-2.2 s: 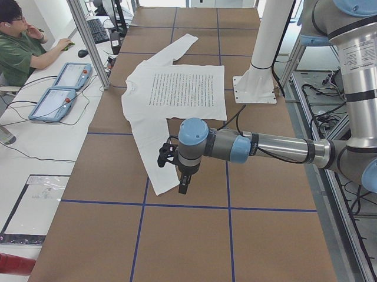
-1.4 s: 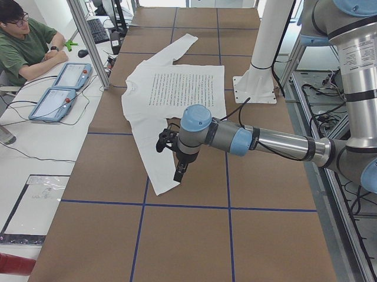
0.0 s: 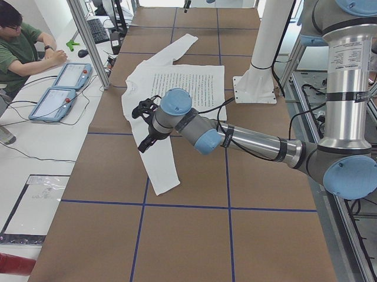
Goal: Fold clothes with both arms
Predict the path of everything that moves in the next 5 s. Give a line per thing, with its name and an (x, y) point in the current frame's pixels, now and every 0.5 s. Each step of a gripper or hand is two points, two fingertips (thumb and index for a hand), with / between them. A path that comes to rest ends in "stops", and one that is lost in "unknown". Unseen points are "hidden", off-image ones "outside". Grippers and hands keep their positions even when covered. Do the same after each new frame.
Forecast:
hand on the left: (47, 53)/(46, 58) (41, 59)/(41, 63) (34, 64)/(36, 69) (28, 70)/(31, 74) (27, 71)/(30, 75) (26, 71)/(29, 76) (27, 70)/(30, 74) stops
hand on the right: (60, 51)/(65, 53) (43, 53)/(49, 56) (26, 55)/(33, 60) (8, 58)/(17, 63) (4, 68)/(9, 73) (7, 67)/(11, 72) (18, 54)/(27, 60) (23, 59)/(30, 63) (27, 64)/(33, 67) (26, 67)/(32, 70) (25, 70)/(30, 73)
robot's right gripper: (185, 13)/(185, 9) (184, 28)/(184, 24) (186, 33)/(186, 29) (185, 37)/(185, 32) (185, 37)/(185, 33) (186, 37)/(186, 33) (187, 37)/(187, 34) (187, 37)/(187, 35) (186, 35)/(186, 35) (182, 27)/(182, 27) (170, 22)/(170, 22)

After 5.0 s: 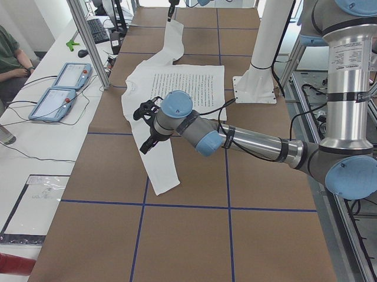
hand on the left: (29, 70)/(31, 75) (29, 70)/(31, 75) (29, 70)/(31, 75) (29, 70)/(31, 75) (29, 70)/(31, 75) (29, 70)/(31, 75) (29, 70)/(31, 75) (26, 42)/(29, 41) (22, 9)/(25, 2) (17, 27)/(20, 26) (12, 46)/(16, 49)
robot's left gripper: (146, 150)/(160, 136) (146, 152)/(160, 137) (146, 154)/(160, 140) (147, 157)/(161, 142) (147, 157)/(161, 142) (147, 157)/(161, 142) (146, 153)/(160, 139) (152, 159)/(166, 146) (160, 181)/(174, 169) (168, 186)/(182, 176) (171, 186)/(184, 176)
robot's right gripper: (169, 22)/(169, 22) (163, 33)/(163, 33) (148, 53)/(148, 53) (152, 81)/(152, 81) (156, 87)/(156, 87) (148, 84)/(153, 78) (144, 71)/(150, 63) (151, 46)/(154, 39) (169, 28)/(168, 22) (173, 25)/(171, 19) (173, 25)/(172, 19)

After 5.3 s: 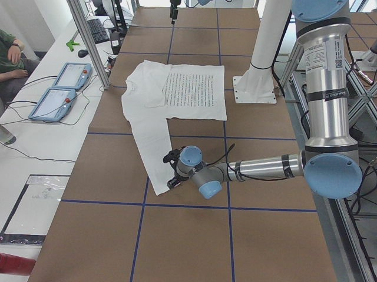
white long-sleeved printed shirt: (170, 106) (170, 106) (170, 106) (170, 106) (170, 106) (170, 106) (170, 104) (171, 99) (172, 96) (173, 94) (173, 93)
hand on the left: (9, 58)/(13, 63) (10, 6)/(13, 5) (7, 4)/(11, 1) (4, 6)/(8, 2) outside outside outside outside outside outside outside
hand on the right: (23, 70)/(28, 73) (25, 72)/(30, 74) outside outside outside outside outside outside outside outside (5, 41)/(10, 44)
robot's left gripper: (172, 186)/(184, 177) (175, 186)/(183, 179) (175, 185)/(183, 179) (171, 185)/(179, 179) (171, 183)/(177, 179) (172, 176)/(172, 176) (160, 163)/(161, 163) (149, 133)/(149, 133) (141, 97)/(141, 97) (149, 75)/(149, 75) (157, 63)/(157, 63)

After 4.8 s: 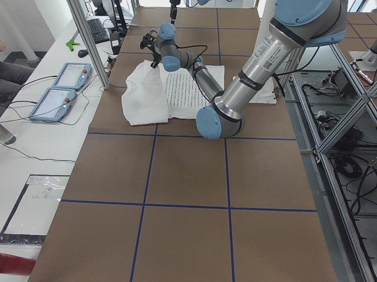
hand on the left: outside outside (29, 62)/(34, 67) (15, 63)/(18, 69) (12, 52)/(16, 56) (24, 28)/(28, 27) (31, 10)/(36, 6) (27, 12)/(30, 7) (27, 14)/(29, 9) (33, 17)/(36, 12) (33, 21)/(36, 16)
hand on the right: (2, 42)/(6, 45) (9, 39)/(15, 42) (15, 35)/(22, 37) (15, 26)/(21, 30) (15, 22)/(21, 25) outside outside outside outside (11, 46)/(19, 51) (21, 45)/(29, 48)
robot's left gripper: (155, 66)/(155, 66) (162, 65)/(162, 65) (174, 67)/(174, 66) (173, 72)/(177, 66) (171, 77)/(177, 67) (168, 76)/(175, 66) (154, 86)/(164, 78) (146, 95)/(158, 88) (145, 96)/(158, 89) (145, 97)/(157, 90) (145, 100)/(157, 92)
robot's right gripper: (173, 24)/(172, 18) (172, 24)/(171, 18) (171, 25)/(171, 19) (170, 27)/(170, 21) (171, 30)/(171, 24) (173, 33)/(172, 27) (176, 49)/(176, 41) (174, 69)/(175, 59) (168, 84)/(170, 74) (167, 89)/(168, 81) (168, 90)/(169, 82)

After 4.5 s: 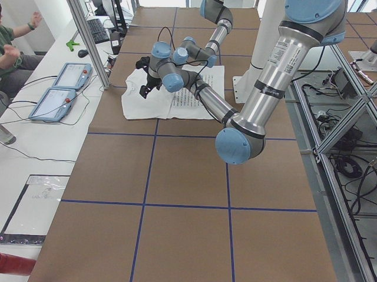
hand on the left: (33, 17)/(36, 12) (33, 21)/(36, 16) (34, 24)/(37, 20) (42, 19)/(50, 16) (33, 35)/(39, 35) (29, 46)/(33, 48) (32, 47)/(37, 49) (31, 47)/(36, 48) (30, 46)/(36, 48) (34, 45)/(40, 46) (38, 44)/(44, 45)
hand on the right: (11, 46)/(19, 51) (21, 45)/(29, 48) (32, 41)/(39, 44) (43, 16)/(51, 18) (35, 44)/(41, 47) (33, 60)/(38, 63) (37, 58)/(42, 60) (27, 66)/(32, 70) (19, 73)/(24, 77) (24, 66)/(29, 70) (28, 58)/(34, 62)
robot's right gripper: (167, 89)/(168, 81) (168, 90)/(169, 82) (169, 87)/(169, 83) (170, 84)/(170, 83) (170, 78)/(170, 78) (169, 77)/(169, 76) (170, 87)/(171, 82) (171, 89)/(172, 84) (171, 87)/(171, 86) (169, 79)/(169, 79) (173, 69)/(173, 68)

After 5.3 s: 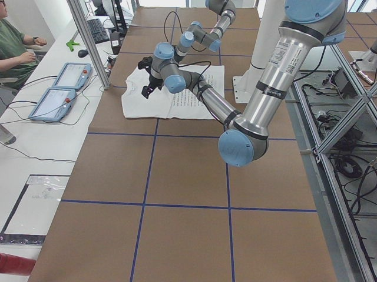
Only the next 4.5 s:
hand on the left: (40, 43)/(46, 43) (45, 43)/(48, 45) (50, 43)/(49, 46) (54, 42)/(51, 46) stops
hand on the right: (31, 53)/(37, 58) (41, 50)/(46, 54) (51, 47)/(56, 50) (58, 42)/(63, 46) stops
robot's left gripper: (147, 98)/(159, 90) (150, 98)/(161, 89) (178, 98)/(184, 86) (207, 103)/(208, 91) (216, 113)/(215, 101) (219, 119)/(219, 107) (222, 120)/(222, 111) (222, 122)/(222, 113) (222, 121)/(222, 114) (222, 117)/(222, 116)
robot's right gripper: (174, 67)/(174, 67) (174, 66)/(174, 59) (195, 56)/(196, 49) (213, 56)/(213, 50) (215, 57)/(215, 52) stops

